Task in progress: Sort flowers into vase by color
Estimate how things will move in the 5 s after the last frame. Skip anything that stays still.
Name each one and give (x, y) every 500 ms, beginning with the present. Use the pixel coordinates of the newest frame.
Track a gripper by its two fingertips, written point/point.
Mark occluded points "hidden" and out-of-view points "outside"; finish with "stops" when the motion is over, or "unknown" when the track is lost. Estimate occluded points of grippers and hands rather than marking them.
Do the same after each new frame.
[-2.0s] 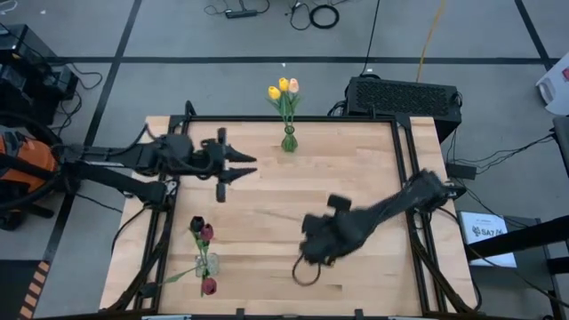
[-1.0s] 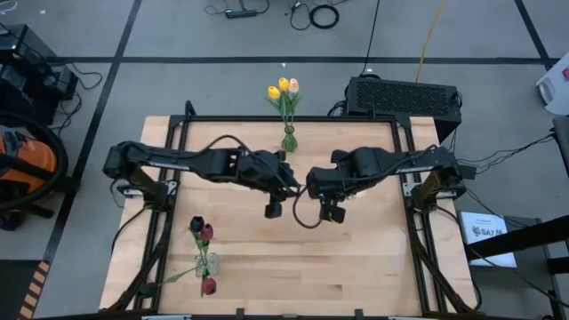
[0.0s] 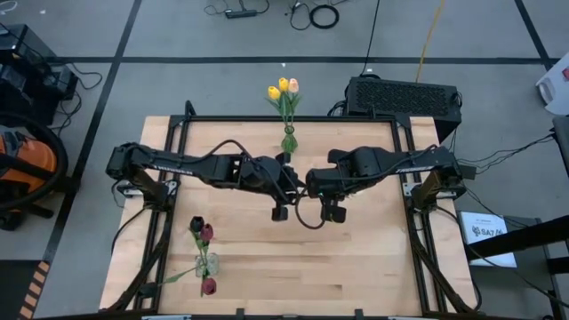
white tulip with green stem: (314, 190) (314, 191) (313, 192) (313, 191) (313, 180) (312, 153) (310, 126) (306, 128) (301, 129) stops
robot's left gripper: (306, 186)/(306, 194) (302, 182)/(302, 190) (301, 183)/(301, 189) (300, 188)/(300, 188) (299, 188)/(299, 188) (292, 160)/(292, 160) (290, 142)/(290, 142) (286, 145)/(286, 145) (286, 147)/(286, 147) (285, 154)/(285, 154) (285, 154)/(285, 155)
robot's right gripper: (327, 190)/(327, 190) (326, 192)/(326, 192) (325, 192)/(325, 192) (325, 193)/(325, 192) (334, 192)/(337, 182) (375, 173)/(380, 166) (347, 191)/(351, 186) (338, 172)/(338, 168) (300, 149)/(302, 143) (283, 147)/(287, 137) (283, 151)/(285, 141)

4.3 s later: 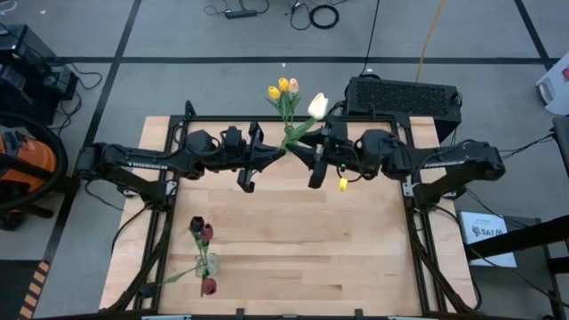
white tulip with green stem: (299, 130) (300, 132) (301, 134) (301, 135) (300, 129) (304, 104) (302, 97) (296, 103) (291, 111) (289, 114) (288, 116)
robot's left gripper: (285, 151)/(285, 151) (285, 154)/(285, 155) (286, 155)/(286, 156) (286, 155)/(286, 156) (279, 140)/(279, 149) (236, 108)/(237, 117) (227, 105)/(230, 114) (228, 106)/(231, 115) stops
robot's right gripper: (286, 145)/(290, 136) (283, 150)/(286, 140) (283, 149)/(285, 139) (284, 144)/(284, 143) (286, 135)/(286, 135) (296, 109)/(296, 109) (302, 100)/(302, 100) (295, 107)/(295, 107) (290, 113)/(290, 113) (288, 120)/(289, 119) (284, 126)/(290, 121)

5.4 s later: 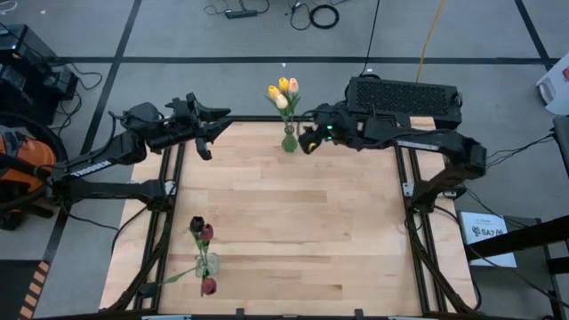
robot's left gripper: (229, 110)/(232, 119) (231, 144)/(232, 153) (230, 173)/(229, 182) (227, 185)/(225, 194) (218, 180)/(217, 189) (221, 182)/(220, 191) stops
robot's right gripper: (302, 128)/(312, 121) (327, 130)/(336, 123) (321, 137)/(330, 129) (323, 147)/(332, 139) (323, 154)/(331, 145) (321, 159)/(329, 149) (312, 173)/(317, 162) (336, 186)/(339, 177) (350, 196)/(350, 186) (354, 192)/(353, 181) (354, 192)/(353, 181)

